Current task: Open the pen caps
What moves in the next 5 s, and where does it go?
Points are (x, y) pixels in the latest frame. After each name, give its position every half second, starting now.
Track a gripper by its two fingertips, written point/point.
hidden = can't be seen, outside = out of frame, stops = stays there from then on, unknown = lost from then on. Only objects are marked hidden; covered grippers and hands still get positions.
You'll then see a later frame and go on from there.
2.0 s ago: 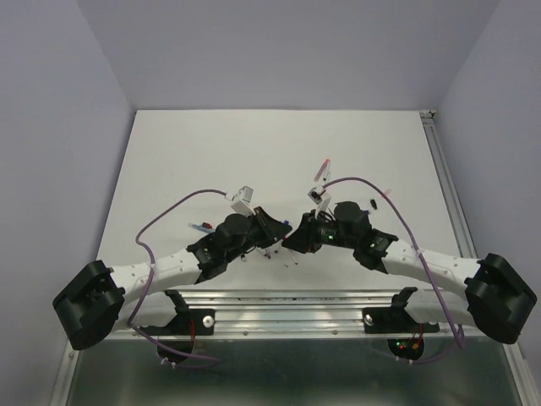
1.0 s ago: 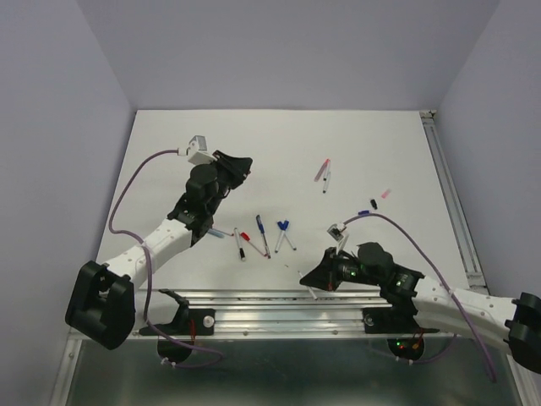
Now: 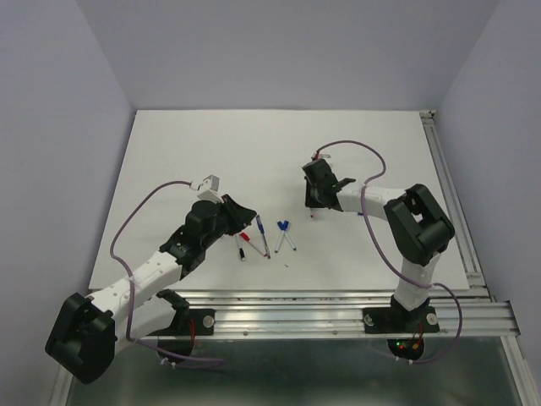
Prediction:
robot's left gripper: (252, 212)/(254, 212) (250, 215)/(253, 214) (257, 218)/(260, 218) (310, 213)/(313, 213) (346, 211)/(348, 211) (348, 214)/(355, 214) (342, 213)/(361, 214) (313, 203)/(338, 205) (238, 228)/(263, 222) (222, 232)/(246, 223) (219, 235)/(243, 226)
robot's right gripper: (311, 200)/(311, 200) (310, 189)/(318, 188) (308, 181)/(331, 181) (334, 208)/(358, 216) (347, 203)/(369, 214) (356, 204)/(377, 215) (356, 207)/(378, 219) (340, 217)/(360, 224) (288, 243)/(313, 245) (261, 233)/(283, 238) (271, 237)/(285, 241)

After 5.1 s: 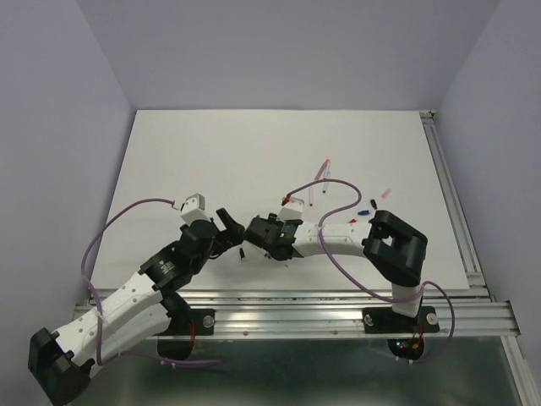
white marker with blue tip: hidden hidden hidden (270, 245) (260, 247) (257, 247) (260, 272) (270, 290) (321, 245) hidden (374, 222)
robot's left gripper: (219, 235)/(242, 227) (217, 238)/(241, 229) (221, 236)/(245, 228) (239, 231)/(261, 224) (257, 225)/(260, 224) (258, 225)/(261, 224) (257, 217)/(260, 216) (241, 169)/(243, 168) (282, 189)/(285, 189) (304, 191)/(307, 191) (342, 207)/(345, 207)
robot's right gripper: (271, 237)/(285, 240) (276, 238)/(282, 239) (279, 237)/(281, 237) (270, 243)/(272, 243) (252, 244)/(254, 243) (250, 247)/(254, 245) (248, 250)/(249, 250) (261, 306)/(262, 306) (319, 244)/(321, 244) (349, 233)/(350, 234) (364, 228)/(365, 229)

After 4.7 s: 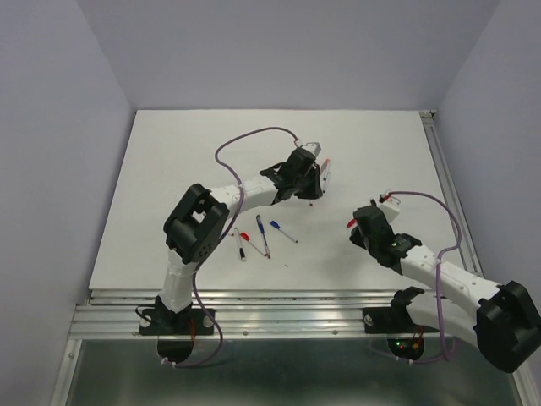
white marker with red tip: (311, 195) hidden hidden hidden (311, 195) (311, 195) (311, 195) (309, 192) (302, 185) (291, 179) (281, 173)
white marker with blue tip: hidden (374, 222) (376, 222) (376, 222) (376, 222) (355, 222) hidden hidden hidden hidden (288, 187)
robot's left gripper: (319, 195)/(322, 195) (348, 209)/(351, 209) (347, 211)/(351, 211) (347, 211)/(358, 213) (342, 193)/(366, 197) (283, 191)/(309, 191) (247, 225)/(272, 221) (239, 225)/(263, 220) (238, 226)/(263, 221) (236, 226)/(261, 221) (228, 225)/(253, 219)
robot's right gripper: (354, 231)/(356, 231) (367, 226)/(369, 227) (368, 228)/(370, 229) (367, 228)/(369, 229) (366, 229)/(367, 230) (344, 226)/(345, 227) (319, 215)/(321, 215) (311, 199)/(314, 200) (308, 199)/(320, 202) (298, 202)/(317, 201) (277, 170)/(295, 166)

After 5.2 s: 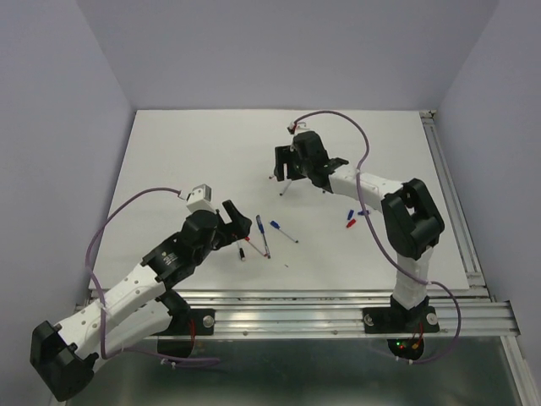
white marker with blue tip: (287, 235) (287, 235) (290, 240) (297, 250) (291, 250) (283, 249) (281, 249) (279, 247) (283, 251) (300, 251) (302, 234)
blue marker cap: (275, 225) (275, 225) (278, 228) (286, 235) hidden hidden hidden hidden hidden hidden hidden
robot's left gripper: (225, 228)/(249, 221) (224, 231)/(248, 222) (224, 234)/(247, 225) (234, 233)/(257, 225) (263, 233)/(279, 228) (273, 230)/(280, 228) (276, 229)/(278, 228) (275, 227)/(277, 226) (261, 170)/(263, 169) (251, 188)/(254, 187) (261, 211)/(264, 211)
robot's right gripper: (275, 172)/(294, 168) (271, 216)/(289, 207) (279, 230)/(286, 226) (292, 243)/(292, 243) (279, 239)/(279, 238) (275, 241)/(275, 241) (273, 243)/(273, 243) (272, 249)/(272, 249) (283, 300)/(283, 300) (290, 271)/(291, 271) (294, 232)/(295, 232)

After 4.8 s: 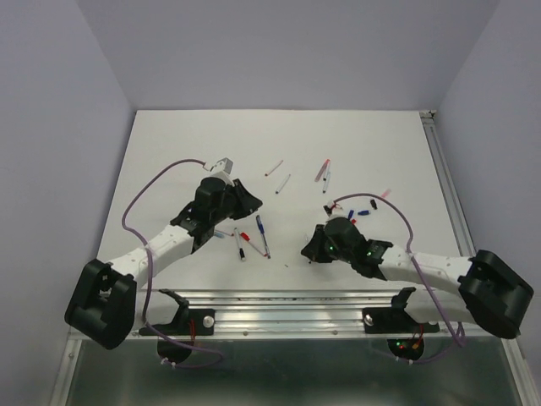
white marker with blue tip: (308, 249) (295, 216) (289, 199) (290, 199) hidden hidden (290, 199) hidden hidden hidden (290, 199)
robot's left gripper: (258, 203)/(260, 202) (255, 216)/(258, 215) (248, 216)/(251, 215) (250, 217)/(253, 217) (292, 216)/(294, 216) (335, 219)/(338, 219) (341, 222)/(348, 223) (330, 223)/(353, 227) (298, 216)/(324, 218) (224, 228)/(249, 218) (215, 231)/(239, 220)
robot's right gripper: (301, 251)/(302, 251) (289, 216)/(290, 216) (287, 198)/(291, 199) (290, 199)/(306, 201) (334, 200)/(356, 215) (347, 203)/(366, 220) (354, 202)/(372, 221) (360, 207)/(378, 226) (351, 210)/(370, 224) (275, 227)/(302, 226) (258, 225)/(270, 223)

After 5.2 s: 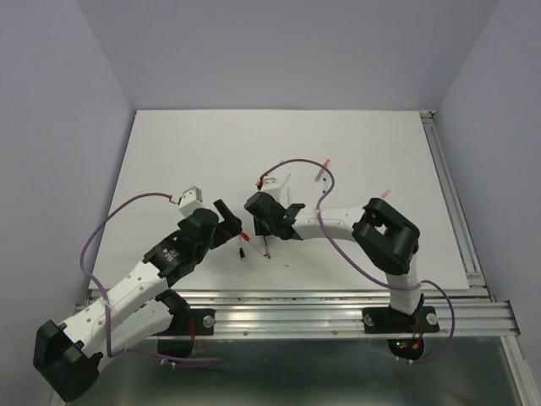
ballpoint pen with blue grip: (263, 237) (270, 241) (275, 251) (270, 250) (267, 248) (267, 251) (281, 317) (288, 271) (313, 227) (300, 212) (298, 201)
clear ballpoint cap: hidden hidden (265, 233) (260, 231) (258, 230) (256, 225) (238, 179) (242, 209) (243, 227) hidden hidden
robot's left gripper: (215, 232)/(239, 221) (219, 234)/(242, 223) (243, 226)/(263, 218) (256, 226)/(266, 222) (261, 223)/(263, 222) (259, 220)/(260, 220) (237, 169)/(238, 168) (242, 198)/(244, 197) (244, 219)/(246, 218) (243, 223)/(245, 222) (244, 223)/(246, 222)
robot's right gripper: (259, 226)/(268, 224) (268, 229)/(270, 229) (269, 239)/(271, 238) (261, 236)/(262, 235) (257, 236)/(260, 233) (259, 245)/(259, 245) (271, 312)/(271, 312) (282, 266)/(282, 266) (311, 222)/(312, 222) (300, 208)/(301, 208) (298, 196)/(303, 197)

